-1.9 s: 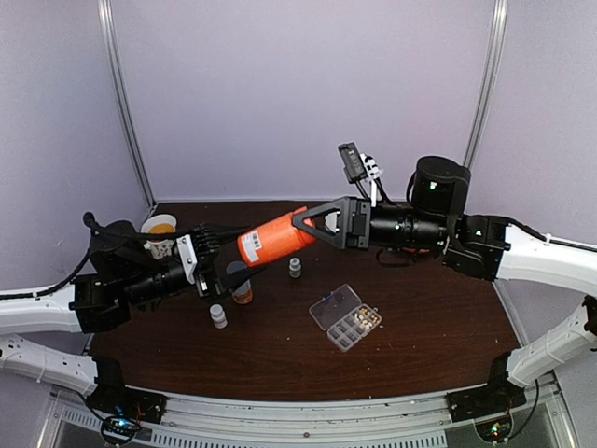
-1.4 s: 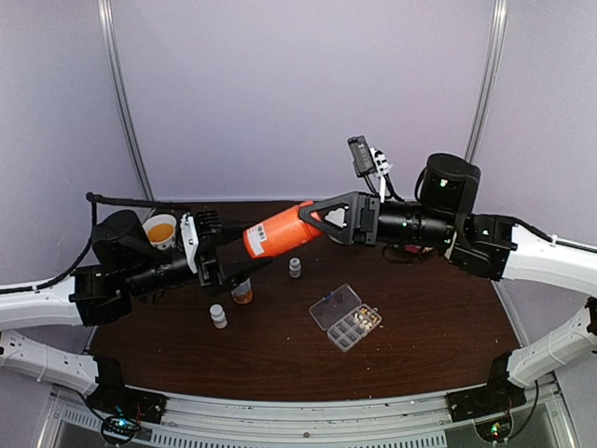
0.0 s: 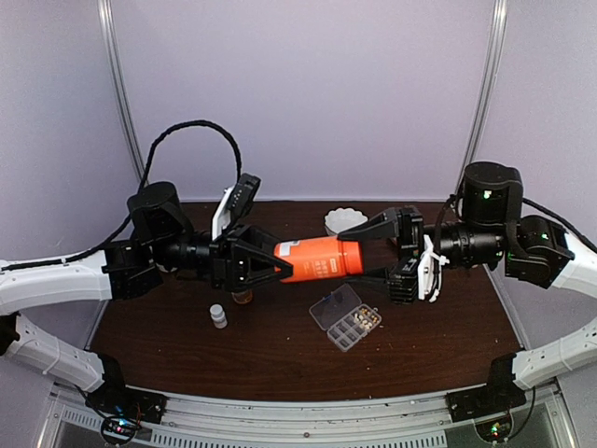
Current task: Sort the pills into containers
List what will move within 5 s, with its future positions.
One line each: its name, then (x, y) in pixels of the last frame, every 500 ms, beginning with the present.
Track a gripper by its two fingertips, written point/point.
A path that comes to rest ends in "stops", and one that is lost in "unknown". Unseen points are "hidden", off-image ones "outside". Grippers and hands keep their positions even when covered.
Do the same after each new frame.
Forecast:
orange pill bottle: (314, 259) (300, 256) (286, 254) (272, 251) (271, 254) (271, 253) (275, 261) (279, 268) (281, 268) (284, 287) (288, 305)
orange bottle cap: (352, 256) (336, 251) (321, 247) (305, 243) (305, 246) (306, 245) (311, 254) (318, 261) (326, 256) hidden hidden
robot's left gripper: (298, 256)/(292, 268) (291, 249)/(287, 264) (266, 251)/(266, 276) (249, 242)/(255, 272) (251, 244)/(256, 276) (250, 243)/(255, 274) (259, 251)/(258, 281) (263, 267)/(257, 292) (259, 260)/(254, 284) (246, 268)/(243, 294) (260, 291)/(261, 315)
robot's right gripper: (344, 275)/(339, 237) (352, 294)/(346, 216) (350, 232)/(358, 191) (310, 240)/(330, 239) (296, 241)/(315, 244) (294, 245)/(305, 247) (311, 268)/(311, 235) (318, 279)/(312, 245) (332, 253)/(331, 224) (357, 225)/(371, 195) (375, 285)/(393, 275)

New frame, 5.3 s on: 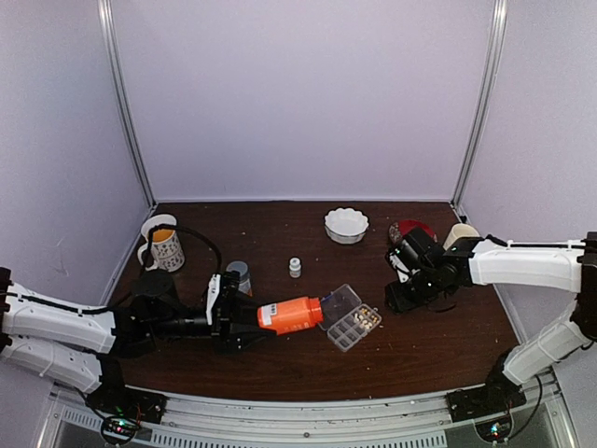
orange pill bottle: (290, 315) (301, 330) (308, 328) (314, 326) (319, 325) (322, 324) stops
robot's left gripper: (272, 309)/(275, 331) (284, 325)/(288, 345) (289, 320)/(297, 337) (298, 324)/(306, 340) (302, 322)/(311, 338) (307, 321)/(317, 337) stops

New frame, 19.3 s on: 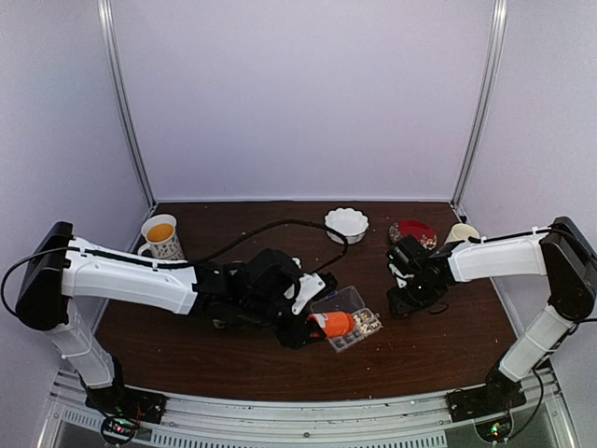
orange pill bottle: (330, 325) (329, 332) (330, 333) (331, 331) (332, 323) (328, 312) (310, 276) (296, 253) (300, 258) (312, 273) (322, 282)
orange bottle cap: hidden hidden hidden hidden hidden hidden (391, 247) (371, 222) (349, 230) (346, 255) (358, 270)
robot's left gripper: (311, 321)/(323, 336) (311, 328)/(323, 343) (314, 322)/(325, 337) (314, 323)/(326, 338) (311, 323)/(323, 339) (310, 320)/(321, 336) (295, 288)/(303, 306) (284, 253)/(278, 271) (289, 261)/(281, 280) (301, 274)/(294, 292) (309, 284)/(300, 300)
robot's right gripper: (393, 309)/(411, 303) (393, 310)/(410, 304) (393, 310)/(410, 304) (393, 310)/(410, 304) (393, 310)/(410, 304) (390, 303)/(408, 297) (383, 252)/(395, 248) (385, 211)/(383, 200) (337, 253)/(338, 234) (340, 272)/(339, 247) (358, 296)/(351, 259)

